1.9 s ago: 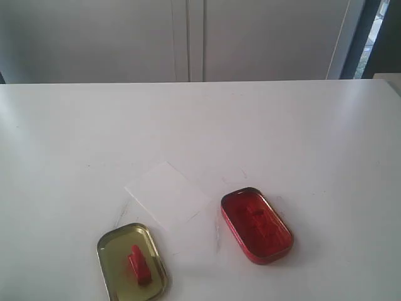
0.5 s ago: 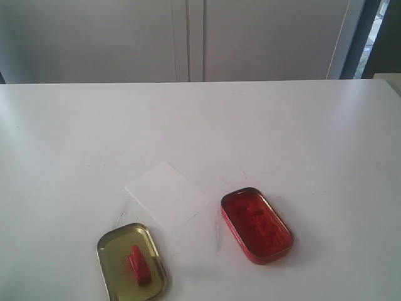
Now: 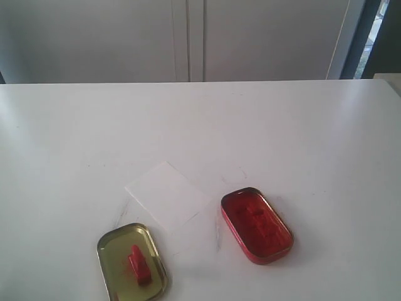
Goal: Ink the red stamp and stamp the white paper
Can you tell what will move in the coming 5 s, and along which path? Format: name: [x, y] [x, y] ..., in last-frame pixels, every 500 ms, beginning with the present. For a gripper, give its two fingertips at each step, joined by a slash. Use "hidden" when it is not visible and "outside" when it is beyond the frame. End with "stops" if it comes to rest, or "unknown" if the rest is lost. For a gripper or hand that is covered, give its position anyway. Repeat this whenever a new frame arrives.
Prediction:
robot's right gripper: outside outside outside outside [353, 199]/[353, 199] [276, 193]/[276, 193] [208, 205]/[208, 205] [156, 230]/[156, 230] [135, 238]/[135, 238] [145, 250]/[145, 250] [125, 253]/[150, 243]

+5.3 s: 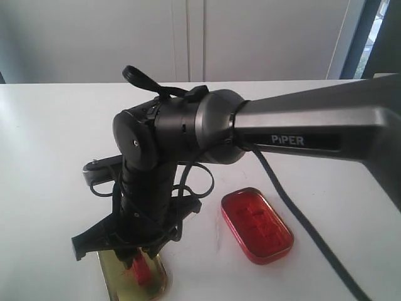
red stamp: [140, 265] [140, 266] [141, 267] [141, 267] [140, 259] [142, 242] [156, 235] hidden hidden hidden [266, 232]
robot's right gripper: [126, 265]/[151, 255] [126, 271]/[151, 260] [127, 275]/[151, 265] [133, 276]/[150, 269] [130, 270]/[148, 262] [132, 252]/[150, 244] [151, 242]/[168, 234] [212, 230]/[228, 224] [259, 233]/[275, 228] [265, 241]/[280, 236] [258, 244]/[273, 239]

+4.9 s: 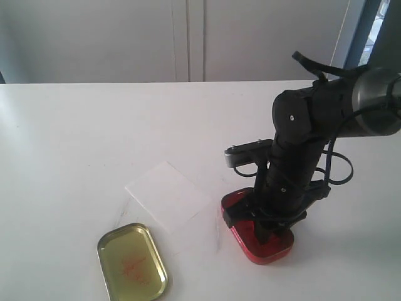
red stamp: [266, 231] [266, 234] [266, 234] [265, 230] [263, 221] [260, 210] [255, 199] [246, 183] [225, 170] [198, 171] [176, 181]
red ink pad tin: [257, 225] [257, 225] [257, 225] [256, 222] [254, 216] [254, 217] [254, 219] stops
robot's right gripper: [259, 242]/[273, 237] [257, 248]/[272, 243] [257, 249]/[272, 245] [255, 242]/[269, 238] [254, 230]/[268, 225] [254, 230]/[268, 225] [249, 217]/[263, 213] [236, 190]/[250, 186] [220, 174]/[233, 170] [187, 175]/[199, 171] [168, 188]/[180, 182]

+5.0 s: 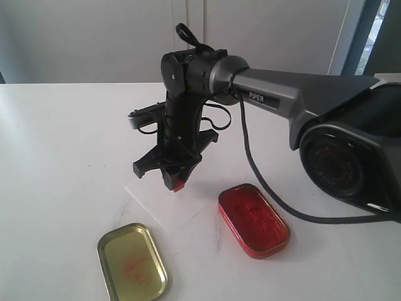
red stamp: [176, 181] [169, 186] [171, 193] [171, 193] [171, 193] [171, 193] [171, 193] [170, 189] [166, 182] [154, 180] [142, 207]
robot's right gripper: [168, 188]/[180, 182] [162, 192]/[174, 186] [164, 202]/[175, 195] [166, 207]/[177, 201] [166, 211]/[178, 205] [166, 212]/[178, 206] [163, 204]/[175, 198] [163, 200]/[175, 194] [160, 190]/[173, 184] [143, 187]/[156, 180] [135, 216]/[147, 205]

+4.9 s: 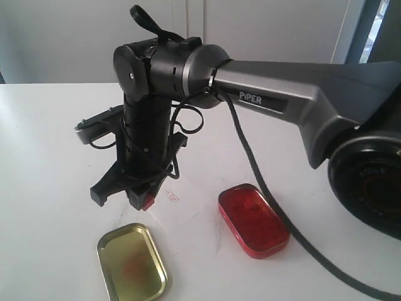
red stamp: [144, 198] [132, 245] [136, 226] [162, 203] [188, 180] [204, 167] [205, 169] [207, 169] [207, 168] [211, 168] [213, 167]
robot's right gripper: [136, 207]/[149, 197] [124, 256]/[136, 242] [126, 238]/[139, 228] [176, 169]/[187, 168] [189, 165]/[199, 166] [192, 170]/[202, 172] [192, 174]/[201, 176] [193, 169]/[208, 174] [200, 165]/[216, 171] [210, 163]/[227, 168] [236, 151]/[248, 153]

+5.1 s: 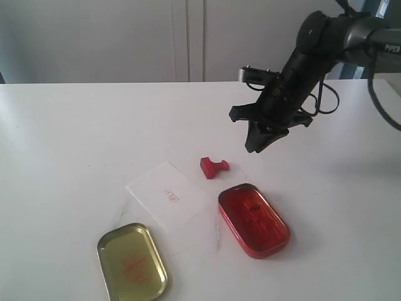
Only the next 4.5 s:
robot's right gripper: [245, 151]/[252, 151] [289, 156]/[289, 156] [400, 154]/[400, 154] outside outside outside stops

